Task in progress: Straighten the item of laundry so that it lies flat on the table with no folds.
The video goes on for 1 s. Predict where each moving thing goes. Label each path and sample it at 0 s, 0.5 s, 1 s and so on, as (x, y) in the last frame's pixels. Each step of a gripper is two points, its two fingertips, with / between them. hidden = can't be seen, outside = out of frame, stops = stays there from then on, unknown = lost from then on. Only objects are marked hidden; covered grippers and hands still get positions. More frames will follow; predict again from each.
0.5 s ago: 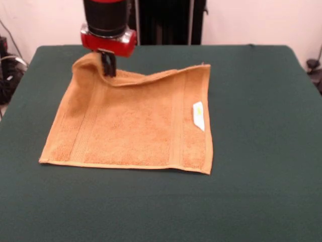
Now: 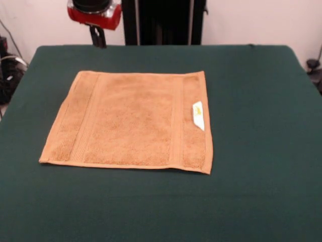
gripper: (102, 52)/(102, 52) (105, 25)/(105, 25) (91, 44)/(91, 44)

